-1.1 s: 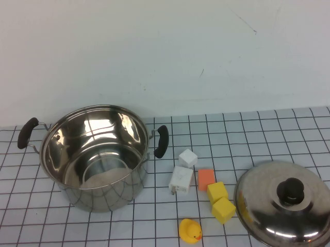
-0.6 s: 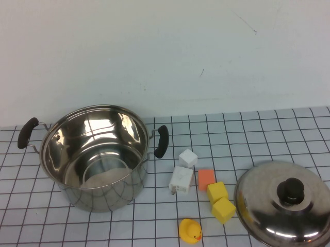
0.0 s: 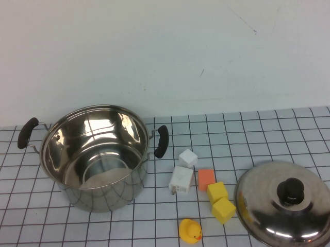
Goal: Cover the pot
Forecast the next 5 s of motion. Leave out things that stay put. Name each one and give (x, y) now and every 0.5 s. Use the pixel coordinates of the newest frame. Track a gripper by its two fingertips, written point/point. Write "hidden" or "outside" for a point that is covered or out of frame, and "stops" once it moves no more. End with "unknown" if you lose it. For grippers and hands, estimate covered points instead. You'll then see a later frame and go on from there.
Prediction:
steel pot lid with black knob: (286, 205) (286, 205) (286, 205) (286, 205) (286, 205) (286, 205) (286, 208) (272, 150) (177, 122) (112, 128) (95, 140)
robot's right gripper: outside outside outside (315, 124)/outside (272, 155)/(304, 149) (272, 186)/(301, 181) (284, 191)/(303, 189) (278, 118)/(298, 111) (154, 97)/(170, 85) (82, 113)/(96, 102) (74, 123)/(88, 113)

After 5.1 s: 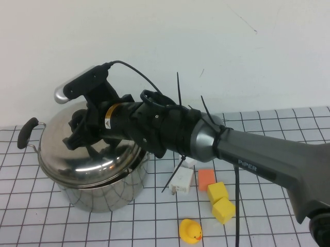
robot's right gripper: (74, 125)/(88, 114) (79, 126)/(93, 116) (80, 125)/(95, 114) (76, 123)/(94, 111) (80, 126)/(94, 117) (76, 120)/(91, 112) (76, 121)/(91, 113) (73, 123)/(93, 112) (101, 82)/(102, 81) (252, 108)/(252, 108) outside

